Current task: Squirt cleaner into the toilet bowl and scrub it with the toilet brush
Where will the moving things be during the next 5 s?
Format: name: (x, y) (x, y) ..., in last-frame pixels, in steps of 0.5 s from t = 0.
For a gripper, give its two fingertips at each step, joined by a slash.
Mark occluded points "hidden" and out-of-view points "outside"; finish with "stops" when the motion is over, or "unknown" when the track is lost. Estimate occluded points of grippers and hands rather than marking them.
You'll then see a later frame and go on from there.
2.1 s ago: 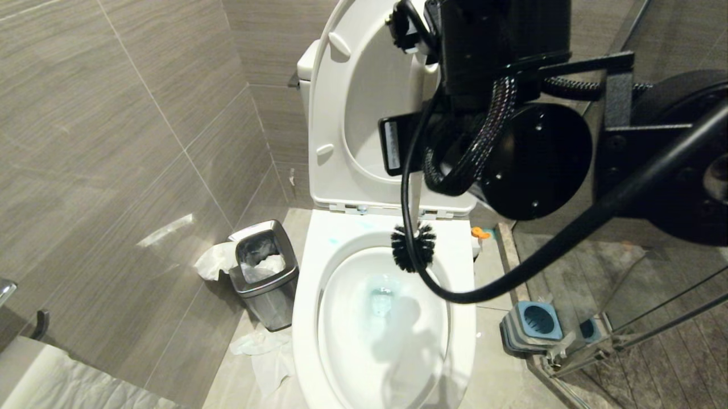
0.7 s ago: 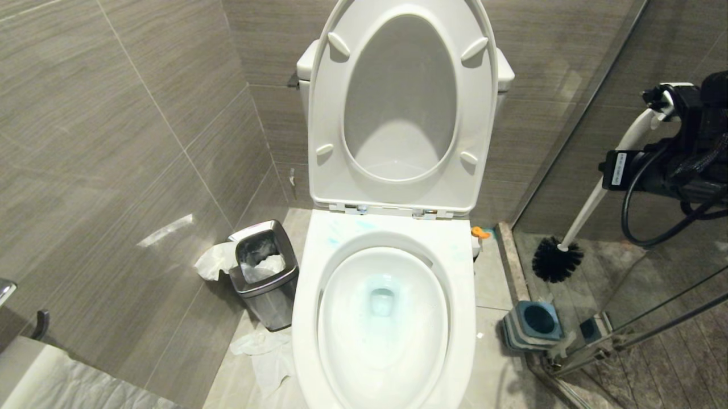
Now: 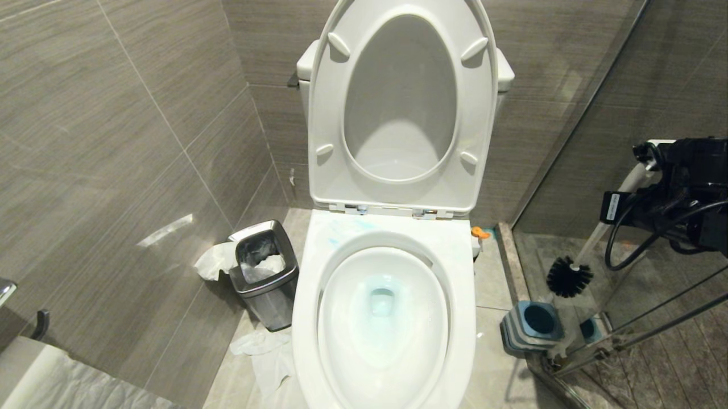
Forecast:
toilet brush with white handle and black bristles: (599, 229) (593, 260) (580, 279) (571, 283) (565, 287) (561, 289) (560, 290) (560, 291) (562, 295) (564, 300) (564, 301)
robot's right gripper: (611, 202)/(620, 203) (601, 237)/(609, 237) (589, 255)/(598, 255) (579, 259)/(587, 260) (571, 267)/(578, 267) (564, 274)/(572, 275) (562, 278)/(570, 278) (553, 275)/(576, 276) (549, 278)/(587, 281) (564, 299)/(613, 301) (580, 296)/(630, 290)

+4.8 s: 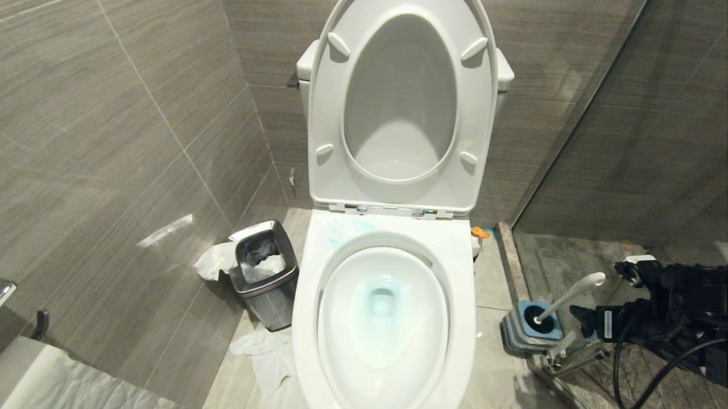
robot's right gripper: (574, 309)/(627, 308) (598, 275)/(629, 268) (650, 231)/(651, 231) outside outside outside outside outside stops

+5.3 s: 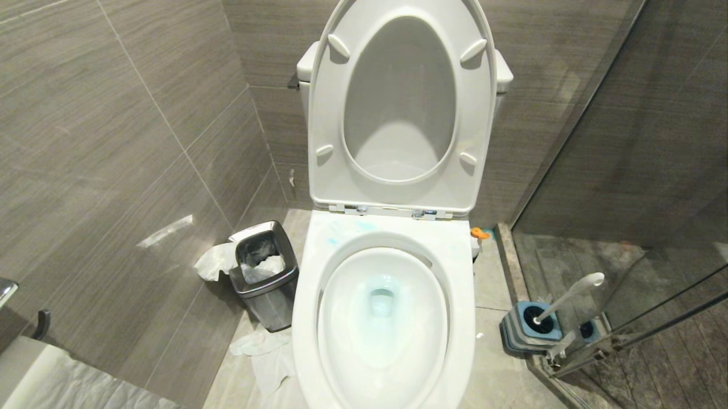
toilet brush with white handle and black bristles: (564, 301) (564, 301) (564, 301) (564, 301) (564, 301) (564, 301) (564, 301) (564, 301) (567, 299) (580, 289) (596, 279)
white toilet seat: (400, 100) (400, 100) (400, 100) (400, 100) (400, 100) (400, 100) (400, 100) (400, 100) (402, 93) (409, 68) (417, 42)
white toilet lid: (402, 93) (402, 93) (402, 93) (402, 93) (402, 93) (402, 93) (402, 93) (402, 93) (403, 87) (410, 63) (419, 37)
chrome flush lever: (293, 81) (293, 81) (293, 81) (293, 81) (293, 81) (293, 81) (293, 81) (293, 81) (290, 72) (277, 38) (264, 7)
robot's left gripper: outside outside outside (43, 183)/(45, 184) (163, 57)/(165, 57) (210, 25)/(211, 26) (233, 59)/(234, 59) (231, 58)/(233, 59) (228, 52)/(230, 52) (220, 20)/(221, 21) outside

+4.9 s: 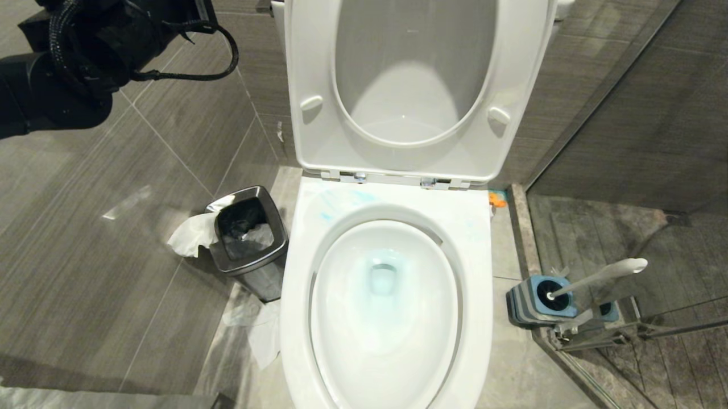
toilet brush with white handle and black bristles: (591, 282) (610, 273) (613, 271) (624, 268) stops
white toilet seat: (415, 48) (424, 26) (426, 23) (430, 13) stops
white toilet lid: (416, 42) (425, 22) (427, 18) (431, 10) stops

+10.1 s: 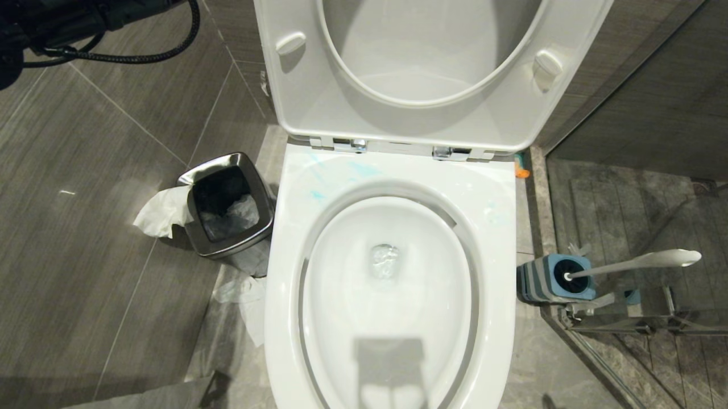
toilet brush with white handle and black bristles: (626, 267) (626, 267) (626, 267) (626, 267) (626, 267) (621, 269) (608, 274) (595, 280) (590, 283) stops
white toilet seat: (431, 11) (431, 11) (431, 11) (442, 14) (456, 24) (457, 49) (444, 106) (431, 163) (424, 198) (419, 222) (415, 247)
white toilet lid: (432, 8) (432, 8) (432, 8) (442, 10) (453, 15) (454, 24) (445, 39) (436, 54) (432, 71) (430, 89) (428, 107)

